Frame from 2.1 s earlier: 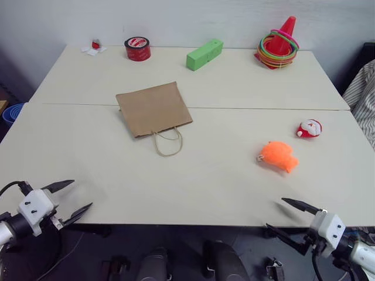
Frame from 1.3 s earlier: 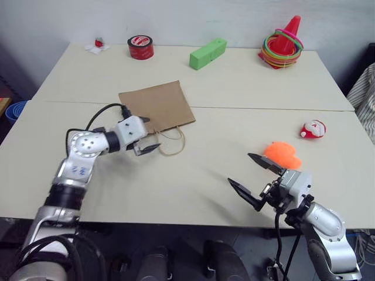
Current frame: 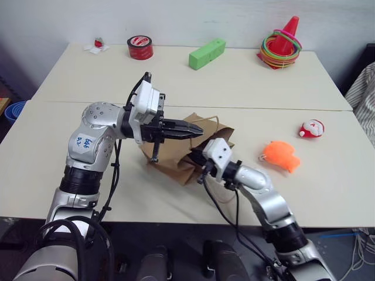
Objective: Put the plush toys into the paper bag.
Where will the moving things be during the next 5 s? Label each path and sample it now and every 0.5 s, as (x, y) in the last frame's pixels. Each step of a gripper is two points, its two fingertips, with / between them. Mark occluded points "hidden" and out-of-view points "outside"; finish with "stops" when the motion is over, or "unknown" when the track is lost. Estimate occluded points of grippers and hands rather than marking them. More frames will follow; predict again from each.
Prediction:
orange plush toy: (281, 156) (277, 155) (278, 155) (278, 155) (280, 156) (281, 155) (270, 154) (239, 153) (207, 150) (199, 152) (194, 152)
left gripper: (204, 130)/(204, 133) (195, 114)/(195, 117) (192, 99)/(192, 102) (195, 99)/(195, 102) (201, 98)/(201, 101) (204, 108)/(204, 111) (206, 115)/(206, 118) (205, 111)/(205, 114) (213, 113)/(213, 116) (210, 114)/(210, 117) (200, 114)/(200, 117)
right gripper: (190, 149)/(187, 154) (180, 157)/(178, 160) (186, 156)/(183, 159) (188, 155)/(186, 159) (253, 168)/(233, 184) (312, 176)/(286, 188) (279, 148)/(264, 160) (244, 150)/(238, 160) (208, 143)/(205, 151) (212, 139)/(210, 150) (259, 125)/(250, 135)

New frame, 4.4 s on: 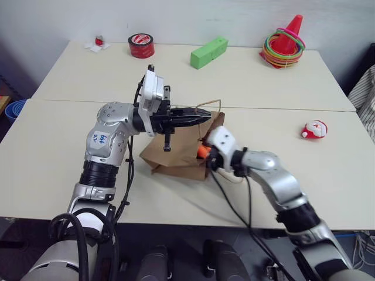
brown paper bag: (185, 147) (182, 147) (179, 147) (178, 147) (177, 147) (172, 145) (165, 145) (164, 145) (166, 145) (196, 133) (212, 131)
orange plush toy: (200, 152) (195, 152) (190, 152) (189, 153) (188, 152) (185, 152) (178, 154) (177, 154) (175, 156) (197, 144) (203, 133)
Santa plush toy: (315, 130) (312, 127) (309, 125) (302, 128) (248, 137) (202, 140) (188, 143) (185, 144) (184, 146) (210, 129) (215, 128)
left gripper: (212, 114)/(212, 117) (202, 114)/(202, 117) (192, 115)/(192, 118) (188, 119)/(188, 122) (186, 117)/(186, 120) (186, 120)/(186, 123) (184, 122)/(184, 125) (184, 121)/(184, 124) (184, 120)/(184, 123) (183, 105)/(183, 108) (184, 85)/(186, 91)
right gripper: (203, 142)/(202, 153) (250, 128)/(242, 138) (296, 114)/(282, 123) (299, 123)/(293, 129) (250, 130)/(244, 137) (204, 133)/(199, 138) (190, 132)/(179, 144) (214, 151)/(203, 164) (206, 174)/(202, 179) (246, 125)/(244, 126) (265, 96)/(264, 99)

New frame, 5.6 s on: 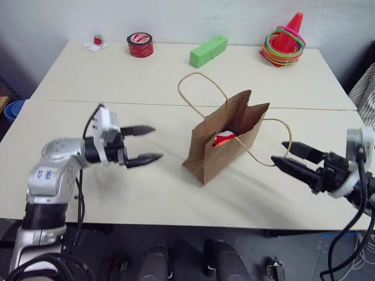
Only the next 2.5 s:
brown paper bag: (224, 136) (224, 136) (228, 139) (225, 147) (216, 154) (210, 152)
left gripper: (156, 129)/(163, 155) (181, 133)/(197, 156) (203, 135)/(218, 153) (195, 149)/(197, 151) (178, 146)/(179, 152) (163, 138)/(163, 156)
right gripper: (281, 143)/(271, 157) (285, 159)/(274, 183) (279, 174)/(275, 182) (299, 165)/(282, 193) (306, 164)/(287, 196) (302, 162)/(286, 195)

